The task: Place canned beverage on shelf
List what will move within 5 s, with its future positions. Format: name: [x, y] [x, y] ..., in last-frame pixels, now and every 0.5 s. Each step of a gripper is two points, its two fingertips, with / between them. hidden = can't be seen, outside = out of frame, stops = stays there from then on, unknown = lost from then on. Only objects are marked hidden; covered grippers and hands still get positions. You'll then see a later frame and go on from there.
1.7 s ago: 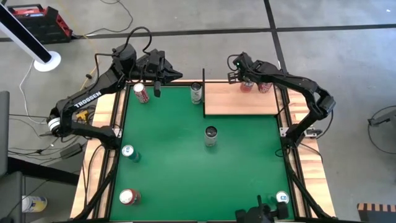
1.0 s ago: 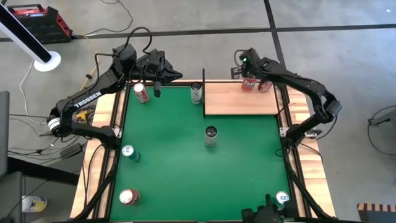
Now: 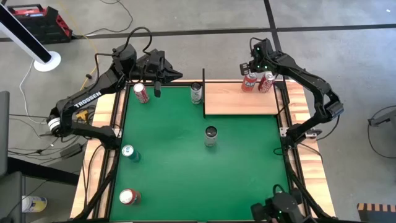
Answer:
robot's left gripper: [182, 74]/[182, 74] [182, 74]/[182, 74] [182, 74]/[182, 74] [182, 75]/[182, 75] [182, 74]/[182, 74] [182, 74]/[182, 74] [183, 71]/[183, 71] [202, 96]/[202, 96] [210, 124]/[210, 125] [212, 123]/[209, 134] [168, 131]/[165, 142]
robot's right gripper: [249, 67]/[249, 66] [248, 67]/[248, 67] [244, 67]/[245, 67] [246, 69]/[246, 69] [247, 71]/[247, 71] [249, 68]/[249, 68] [249, 67]/[249, 66] [242, 105]/[242, 104] [243, 130]/[243, 130] [243, 132]/[243, 132] [243, 146]/[243, 146]

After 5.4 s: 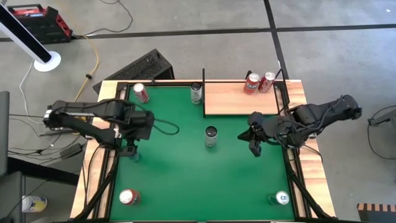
slim blue and silver can: [131, 153] [131, 153] [131, 153] [150, 142] [179, 125] [214, 104] [225, 97] [221, 99] [219, 100] stops
robot's left gripper: [139, 142]/[136, 154] [133, 143]/[133, 155] [130, 146]/[130, 158] [137, 145]/[137, 154] [178, 108]/[179, 117] [213, 89]/[214, 98] [221, 93]/[222, 101] [217, 93]/[218, 101] [214, 95]/[215, 102] stops
robot's right gripper: [238, 137]/[238, 137] [237, 135]/[237, 135] [238, 136]/[238, 135] [238, 136]/[238, 135] [242, 130]/[242, 130] [244, 119]/[245, 118] [247, 104]/[247, 104] [235, 99]/[236, 99] [227, 103]/[227, 103] [224, 100]/[224, 100] [223, 104]/[224, 103]

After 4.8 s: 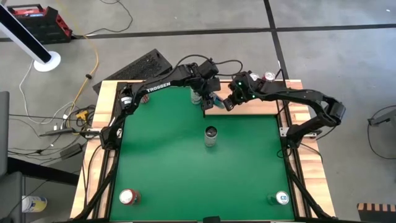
robot's left gripper: [214, 95]/[215, 103] [216, 96]/[216, 105] [217, 95]/[218, 104] [219, 94]/[219, 104] [218, 93]/[219, 103] [218, 93]/[219, 103] [217, 85]/[219, 96] [182, 79]/[184, 89] [166, 98]/[169, 104] [162, 100]/[165, 106] [162, 100]/[165, 105]
robot's right gripper: [224, 102]/[224, 102] [223, 104]/[223, 104] [223, 104]/[223, 104] [223, 104]/[223, 104] [223, 104]/[224, 104] [232, 94]/[232, 94] [232, 93]/[232, 93] [219, 100]/[222, 93] [215, 104]/[221, 92] [213, 104]/[218, 93] [218, 92]/[224, 86]

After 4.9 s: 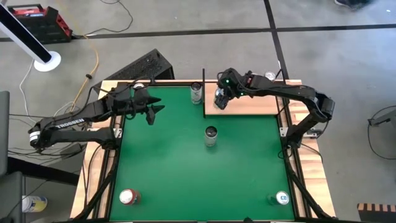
slim blue and silver can: [218, 98] [231, 82] stops
robot's left gripper: [162, 100]/[165, 106] [162, 100]/[165, 105] [162, 100]/[165, 105] [162, 99]/[165, 105] [162, 99]/[165, 105] [161, 99]/[165, 105] [162, 100]/[165, 106] [161, 103]/[164, 109] [161, 103]/[164, 110] [161, 108]/[163, 115] [160, 109]/[162, 115]
robot's right gripper: [216, 96]/[222, 89] [228, 79]/[235, 75] [230, 78]/[239, 75] [230, 79]/[239, 77] [229, 80]/[238, 77] [227, 81]/[239, 77] [219, 70]/[231, 64] [206, 110]/[212, 97] [211, 137]/[213, 122] stops

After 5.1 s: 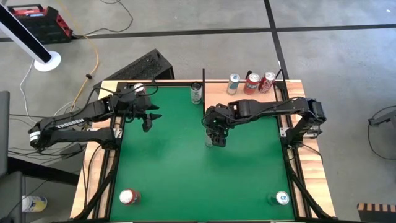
silver can with black lid: [211, 136] [211, 136] [211, 136] [211, 136] [211, 136] [211, 136] [211, 136] [211, 136] [211, 135] [213, 125] [216, 100]
robot's left gripper: [160, 109]/[162, 115] [160, 106]/[163, 112] [160, 106]/[163, 112] [161, 106]/[163, 112] [154, 107]/[155, 114] [152, 112]/[153, 118] [155, 117]/[156, 123] [155, 120]/[156, 125] [155, 119]/[156, 125] [154, 117]/[156, 123] [154, 115]/[156, 121]
robot's right gripper: [211, 138]/[212, 123] [212, 135]/[213, 120] [212, 137]/[212, 122] [212, 138]/[211, 122] [213, 137]/[212, 122] [213, 135]/[211, 120] [214, 140]/[211, 125] [212, 140]/[210, 125] [212, 139]/[210, 127] [213, 124]/[217, 114] [215, 97]/[223, 91]

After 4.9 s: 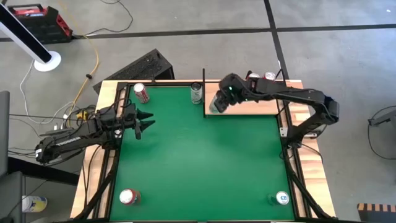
silver can with black lid: [217, 103] [216, 89] stops
robot's right gripper: [216, 101]/[224, 95] [214, 87]/[221, 81] [213, 83]/[221, 77] stops

